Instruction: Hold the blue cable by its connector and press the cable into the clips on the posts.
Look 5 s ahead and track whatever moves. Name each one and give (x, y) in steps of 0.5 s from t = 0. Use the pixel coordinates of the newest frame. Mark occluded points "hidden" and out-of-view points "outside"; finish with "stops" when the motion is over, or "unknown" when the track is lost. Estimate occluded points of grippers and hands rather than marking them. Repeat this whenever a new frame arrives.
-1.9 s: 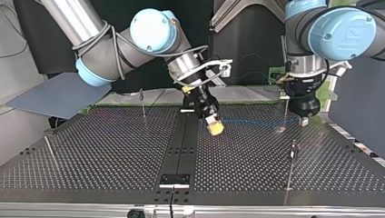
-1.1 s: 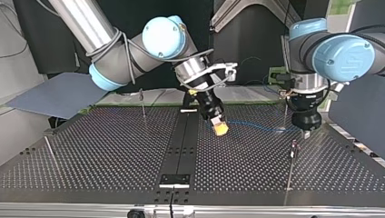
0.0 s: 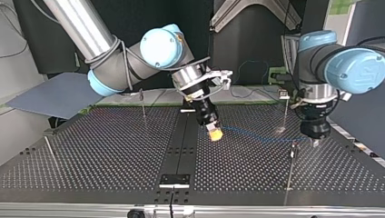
blue cable: (272, 140) (272, 142) (270, 140) (269, 143) (268, 150) (268, 150) (268, 151) (268, 150) (268, 149) (268, 151) (268, 153)
robot's left gripper: (316, 145) (318, 150) (319, 154) (318, 163) (318, 165) (316, 167) (318, 171) (314, 179) (315, 177) (317, 169) (311, 161)
robot's right gripper: (216, 131) (216, 132) (213, 134) (208, 136) (200, 141) (193, 146) (193, 154) (192, 157) (194, 156) stops

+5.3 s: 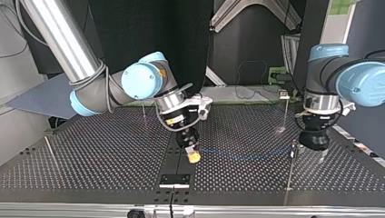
robot's left gripper: (313, 155) (308, 133) (298, 125) (306, 134) (304, 132) (301, 135) (301, 133) (301, 131) (298, 131) (279, 135) (272, 141)
robot's right gripper: (196, 153) (197, 153) (197, 152) (192, 151) (189, 151) (188, 151) (189, 151) stops

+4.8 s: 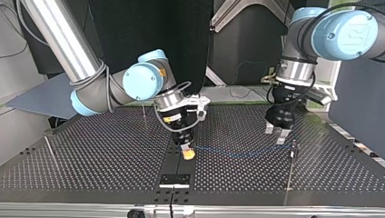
blue cable: (266, 151) (266, 151) (266, 152) (266, 152) (266, 153) (266, 151) (266, 144) (265, 133) (264, 123) (263, 116) (260, 113)
robot's left gripper: (275, 137) (268, 146) (266, 158) (266, 158) (266, 158) (270, 156) (265, 149) (253, 138) (233, 124) (227, 108) (225, 100)
robot's right gripper: (190, 150) (192, 149) (191, 149) (190, 150) (190, 149) (190, 149) (191, 141) (190, 125) (191, 114) (183, 107) (176, 100)

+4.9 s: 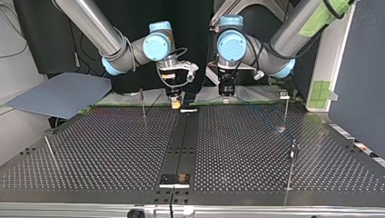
blue cable: (261, 113) (258, 110) (255, 108) (253, 106) (249, 104) (247, 102) (246, 100) (244, 99) (242, 101) (240, 99) (239, 97)
robot's left gripper: (226, 102) (221, 96) (216, 94) (207, 87) (203, 83) (201, 78) (197, 78) (189, 80) (185, 82) (176, 81) (172, 83)
robot's right gripper: (177, 102) (171, 95) (162, 88) (157, 78) (153, 61) (147, 53) (144, 61) (139, 64) (132, 67) (122, 70) (121, 72)

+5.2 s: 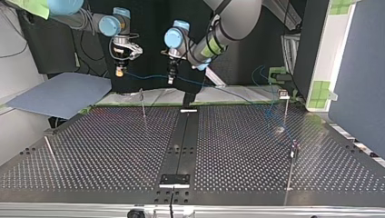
blue cable: (238, 96) (237, 99) (236, 100) (233, 100) (232, 101) (231, 102) (231, 101) (231, 99) (230, 99) (230, 100) (230, 102)
robot's left gripper: (170, 83) (169, 81) (165, 79) (163, 83) (158, 86) (158, 87) (158, 90) (160, 87) (158, 87) (156, 89) (158, 94)
robot's right gripper: (122, 72) (121, 69) (117, 75) (112, 80) (106, 86) (104, 84) (106, 86) (108, 87) (102, 86) stops

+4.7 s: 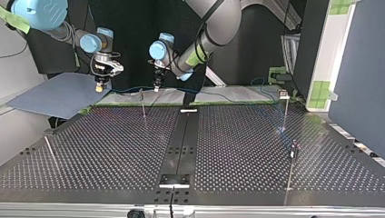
blue cable: (230, 101) (230, 103) (230, 105) (229, 108) (229, 107) (229, 106) (229, 107) (227, 112) (225, 117) (222, 122) (221, 120)
robot's left gripper: (157, 91) (159, 95) (159, 98) (158, 105) (159, 103) (158, 105) (160, 104) (165, 103) (165, 112) stops
robot's right gripper: (102, 88) (101, 88) (102, 89) (102, 92) (103, 93) (104, 92) (106, 93) (103, 95) (101, 99) (93, 100) (89, 98)

